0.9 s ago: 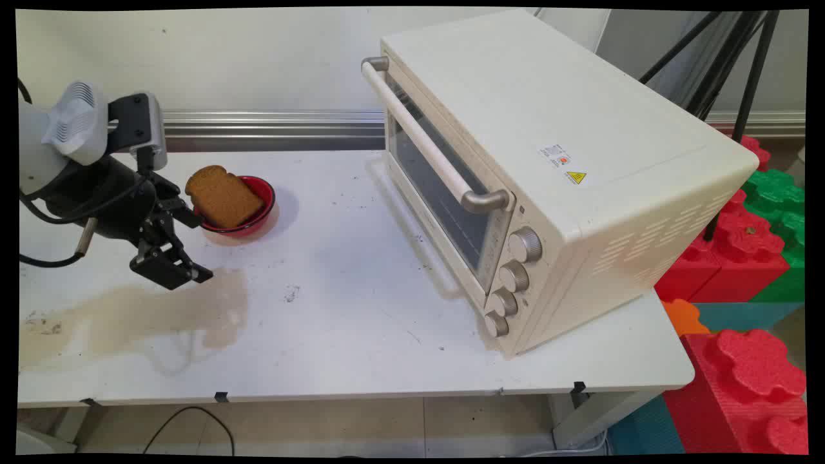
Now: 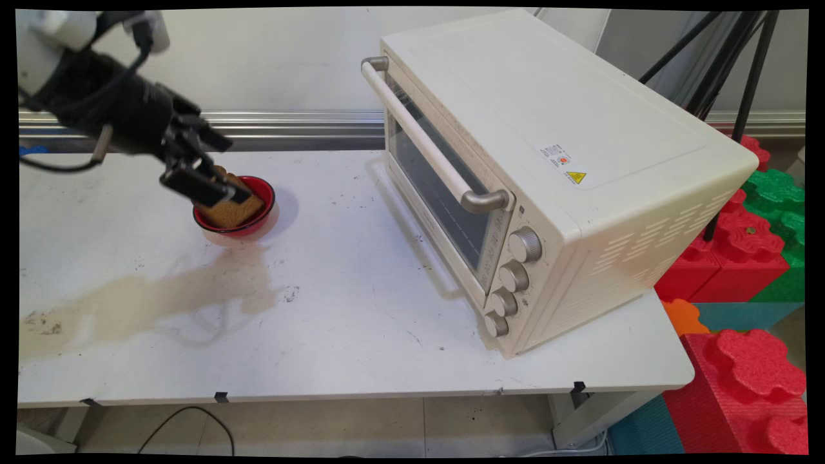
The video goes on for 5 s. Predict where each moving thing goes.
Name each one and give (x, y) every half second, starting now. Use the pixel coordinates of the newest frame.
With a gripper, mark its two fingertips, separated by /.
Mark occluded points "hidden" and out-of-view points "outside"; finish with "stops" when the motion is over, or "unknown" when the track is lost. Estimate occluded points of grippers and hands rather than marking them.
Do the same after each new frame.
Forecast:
glass oven door with handle: (437, 177) (437, 177) (437, 177) (437, 177) (437, 177) (437, 177) (437, 177) (429, 181) (420, 187) (400, 199) (386, 211)
black robot gripper: (246, 197)/(229, 146) (284, 143)/(261, 94) (337, 104)/(308, 55) (383, 85)/(362, 54) (401, 75)/(392, 71) (420, 89)/(405, 95) (431, 106)/(416, 115) (415, 124)/(401, 134) (397, 144)/(381, 154) (359, 169)/(342, 180) (336, 192)/(317, 203)

